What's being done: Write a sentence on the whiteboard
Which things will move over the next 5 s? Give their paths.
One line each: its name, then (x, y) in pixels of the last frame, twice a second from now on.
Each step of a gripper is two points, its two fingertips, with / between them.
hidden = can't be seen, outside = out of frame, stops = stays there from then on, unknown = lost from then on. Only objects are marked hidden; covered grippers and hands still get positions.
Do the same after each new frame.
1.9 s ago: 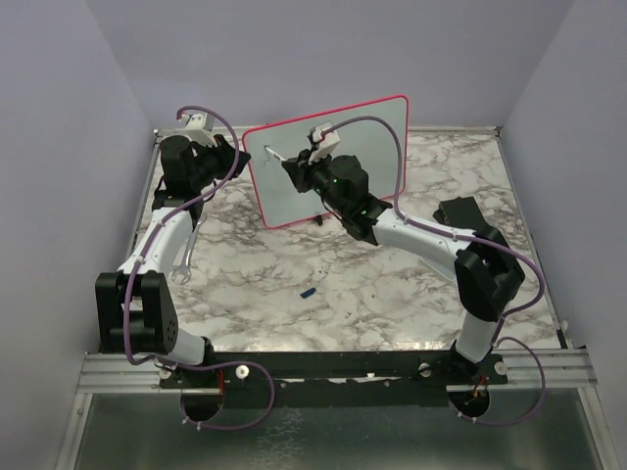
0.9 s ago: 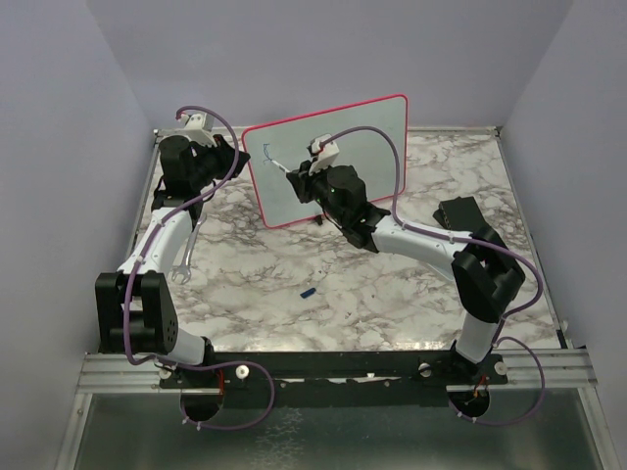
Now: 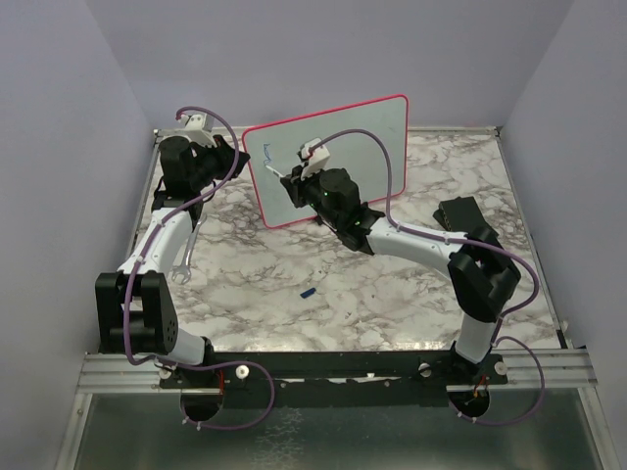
white marker pen: (282, 177) (286, 175) (289, 168) (287, 166) (287, 165) (292, 163) (295, 168) (294, 164) (292, 157) (289, 159) (291, 169)
robot's right gripper: (283, 178)/(284, 177) (286, 176)/(288, 176) (290, 170)/(291, 169) (287, 167)/(289, 167) (288, 165)/(290, 165) (293, 163)/(295, 163) (296, 170)/(298, 169) (294, 165)/(296, 165) (291, 155)/(293, 154) (290, 159)/(292, 159) (291, 167)/(292, 166)

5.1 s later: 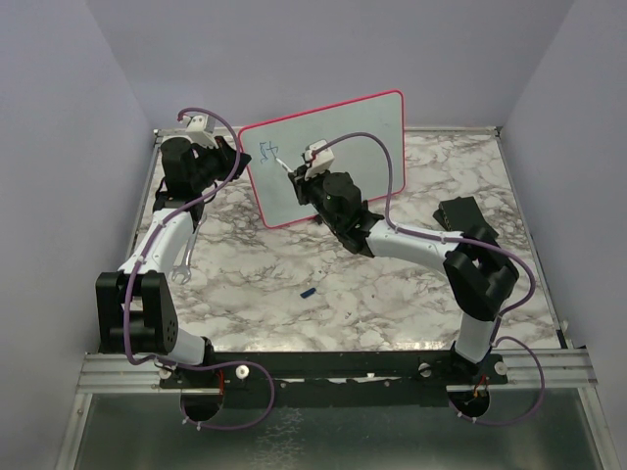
white marker pen: (291, 171) (295, 171) (300, 169) (302, 167) (301, 164) (300, 164) (299, 167) (300, 169) (302, 170) (302, 166) (301, 161)
robot's right gripper: (292, 171)/(294, 171) (295, 173)/(297, 172) (301, 170)/(302, 170) (302, 164)/(303, 164) (301, 163)/(303, 163) (301, 162)/(302, 161) (300, 164)/(301, 163) (302, 172)/(303, 171) (304, 171)/(306, 170) (303, 165)/(305, 164) (302, 160)/(303, 159)

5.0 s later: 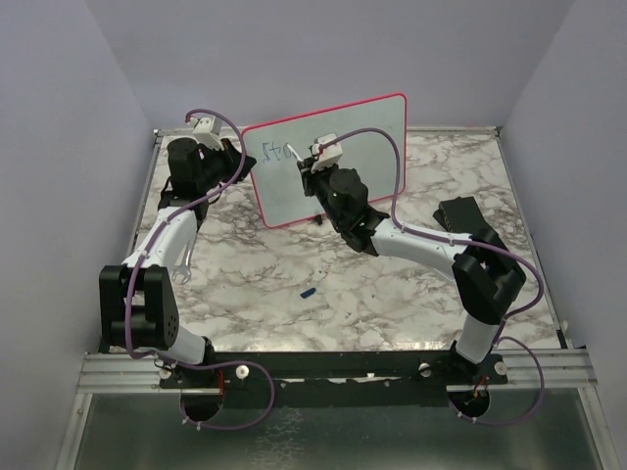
white marker pen: (301, 161) (302, 161) (310, 155) (315, 158) (312, 163) stops
robot's left gripper: (253, 158)/(254, 158) (251, 158)/(257, 159) (242, 158)/(257, 159) (237, 161)/(254, 161) (245, 162)/(256, 162) (255, 165)/(262, 166) stops
robot's right gripper: (302, 160)/(303, 159) (300, 161)/(302, 161) (311, 152)/(313, 151) (315, 159)/(317, 158) (311, 168)/(312, 167) (308, 162)/(310, 161) (308, 162)/(310, 162) (309, 162)/(310, 161) (310, 168)/(312, 168) (310, 167)/(312, 166) (312, 162)/(314, 162)

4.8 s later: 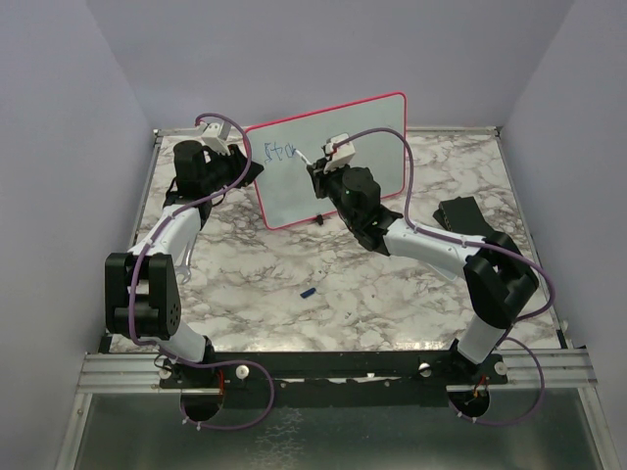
white marker pen: (310, 164) (312, 163) (313, 167) (317, 165) (322, 160) (325, 158) (321, 162) (319, 162) stops
robot's right gripper: (311, 164)/(313, 163) (313, 162)/(314, 161) (315, 169)/(316, 168) (317, 166)/(318, 166) (322, 159)/(324, 159) (325, 158)/(327, 157) (321, 165)/(322, 164) (319, 161)/(321, 161) (317, 159)/(319, 159) (317, 162)/(319, 161) (318, 168)/(320, 167)

